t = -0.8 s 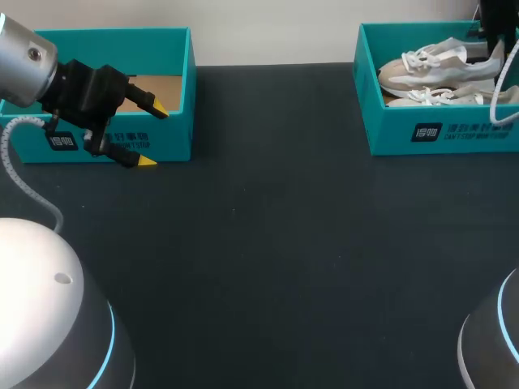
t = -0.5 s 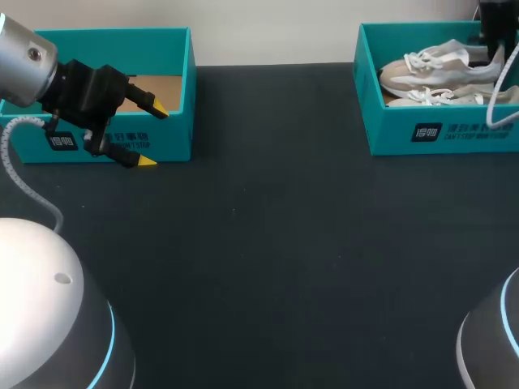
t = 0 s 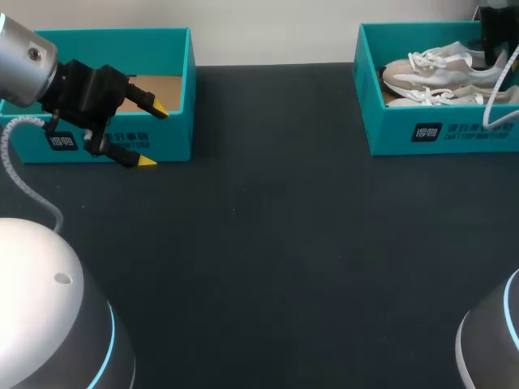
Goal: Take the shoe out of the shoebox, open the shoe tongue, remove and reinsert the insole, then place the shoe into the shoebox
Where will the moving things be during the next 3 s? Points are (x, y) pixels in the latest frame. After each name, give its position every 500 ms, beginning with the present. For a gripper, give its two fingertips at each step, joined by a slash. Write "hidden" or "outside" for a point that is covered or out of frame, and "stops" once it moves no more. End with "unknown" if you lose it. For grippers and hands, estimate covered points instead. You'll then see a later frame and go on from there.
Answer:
robot's left gripper: (164, 123)/(154, 166) (164, 123)/(154, 166) (164, 123)/(154, 166) (164, 123)/(154, 166) (151, 108)/(152, 148) (126, 96)/(146, 127) (115, 97)/(151, 116)
robot's right gripper: (496, 77)/(509, 74) (491, 68)/(515, 63) (476, 51)/(515, 46) (466, 57)/(508, 52) (468, 69)/(511, 65) (467, 94)/(510, 89) (474, 104)/outside

